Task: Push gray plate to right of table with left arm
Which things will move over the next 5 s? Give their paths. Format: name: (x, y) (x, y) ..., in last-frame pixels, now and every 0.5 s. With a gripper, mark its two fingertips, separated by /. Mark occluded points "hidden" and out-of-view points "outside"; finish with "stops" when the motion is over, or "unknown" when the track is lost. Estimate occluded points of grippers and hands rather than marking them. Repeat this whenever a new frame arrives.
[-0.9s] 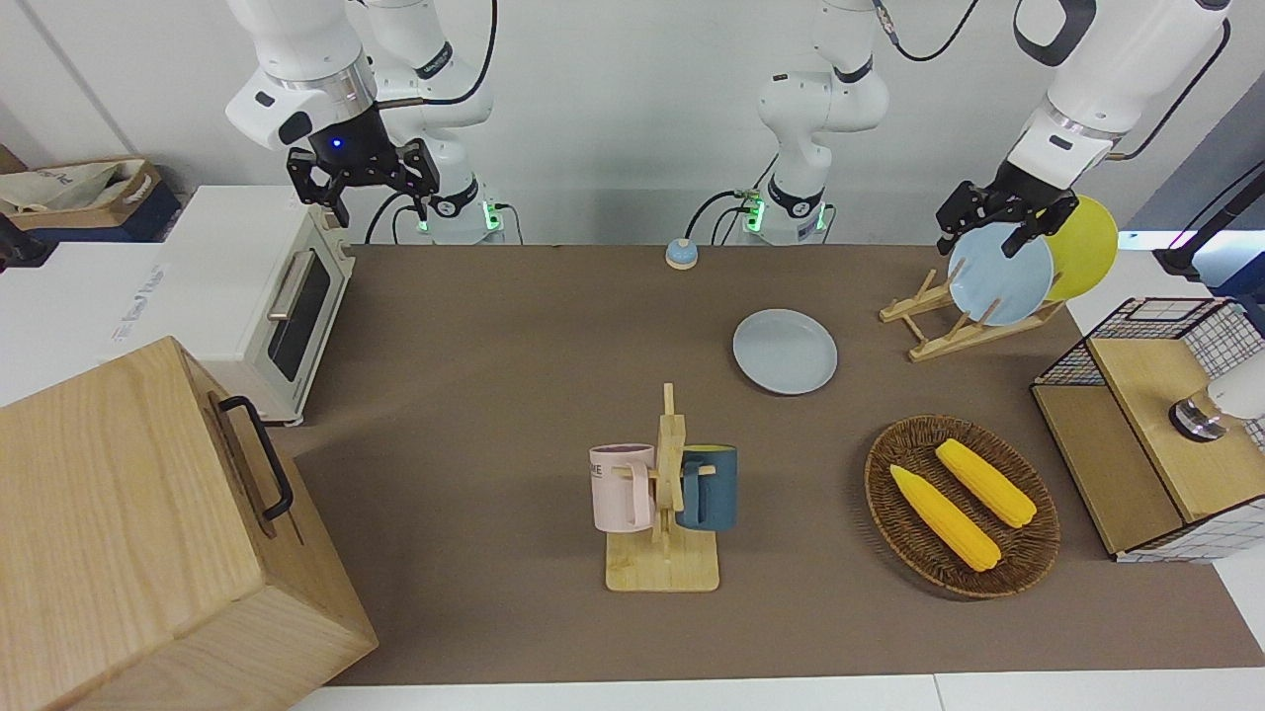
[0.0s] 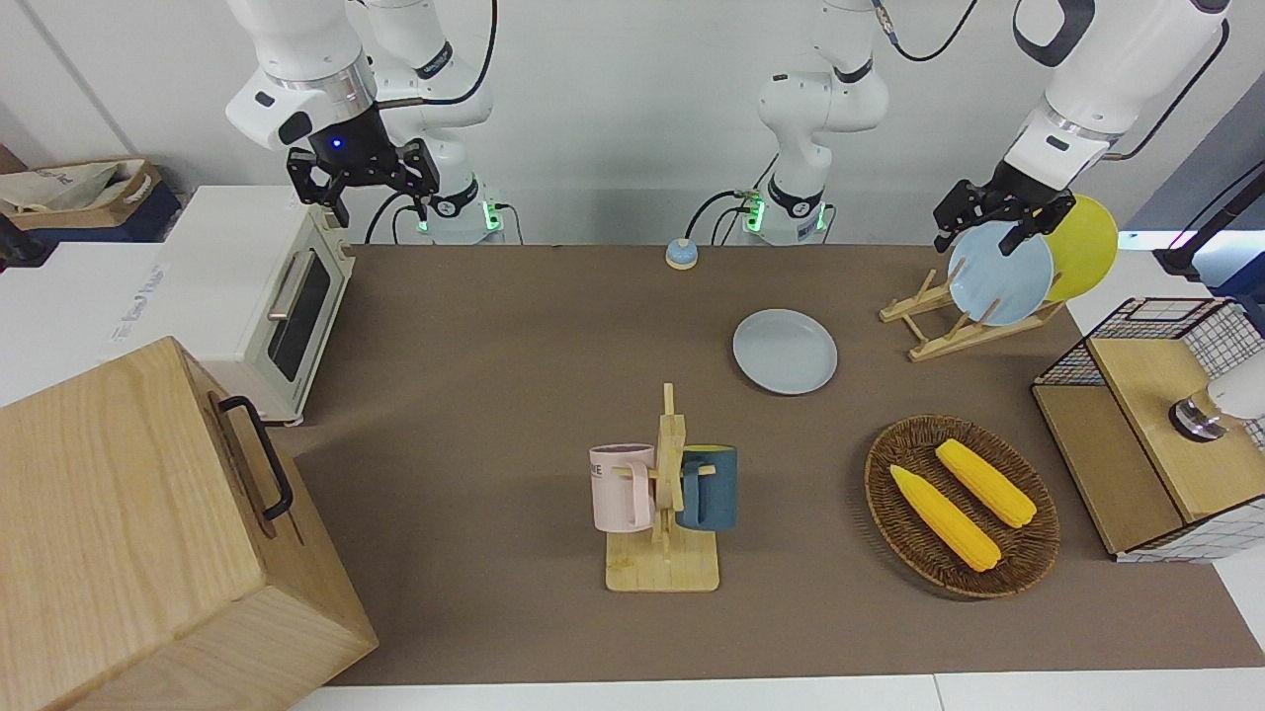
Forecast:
gray plate: (785, 352) (785, 352) (785, 352) (785, 352) (785, 352) (785, 352) (785, 352) (785, 352) (780, 350) (773, 350) (711, 354)
robot's left gripper: (940, 246)/(999, 249) (930, 248)/(989, 250) (905, 273)/(960, 276) (861, 311)/(913, 312) (837, 329)/(885, 329) (814, 337)/(860, 337) (805, 341)/(849, 342) (816, 347)/(830, 347) (822, 347)/(825, 347) (803, 349)/(805, 348) (755, 355)/(758, 355)

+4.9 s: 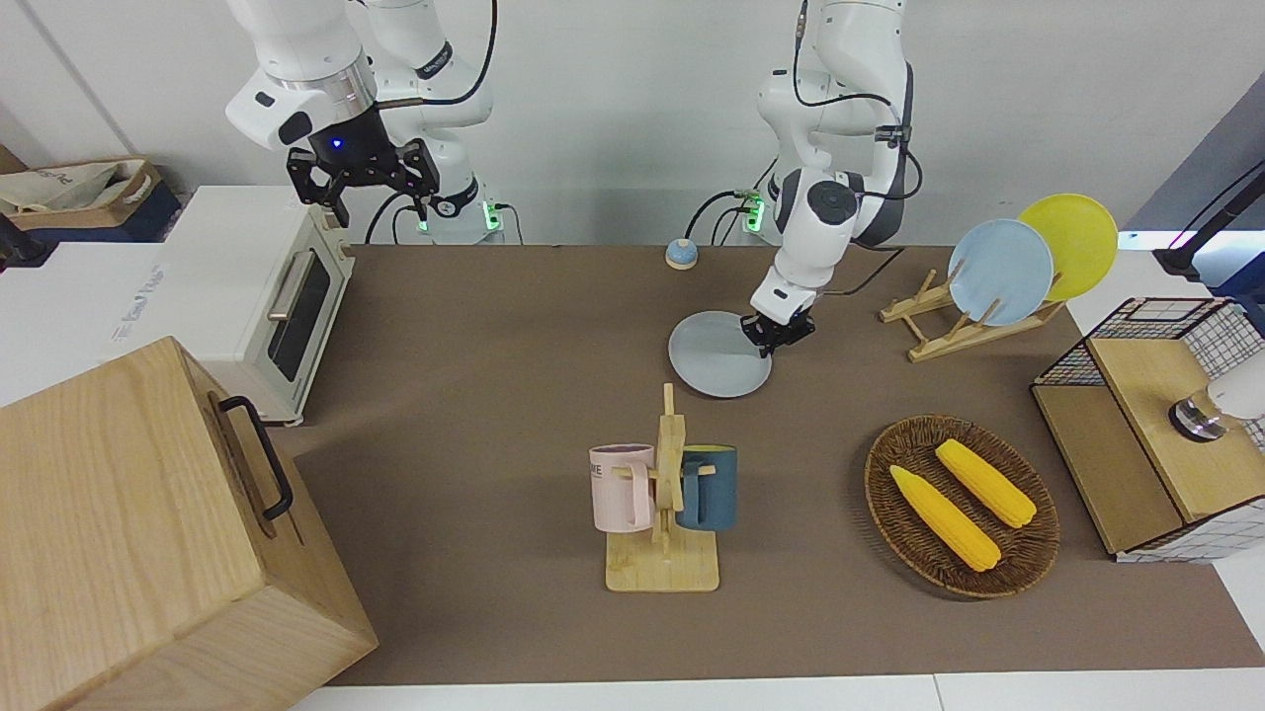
gray plate: (719, 354) (655, 357) (602, 356) (550, 355) (507, 353) (496, 352) stops
robot's left gripper: (762, 355)/(764, 354) (698, 356)/(701, 356) (640, 354)/(642, 354) (589, 352)/(592, 352) (550, 347)/(553, 347) (534, 349)/(558, 348) (538, 356)/(584, 352) (579, 357)/(628, 354) (633, 355)/(684, 354) (726, 340)/(779, 342) (804, 326)/(860, 328)

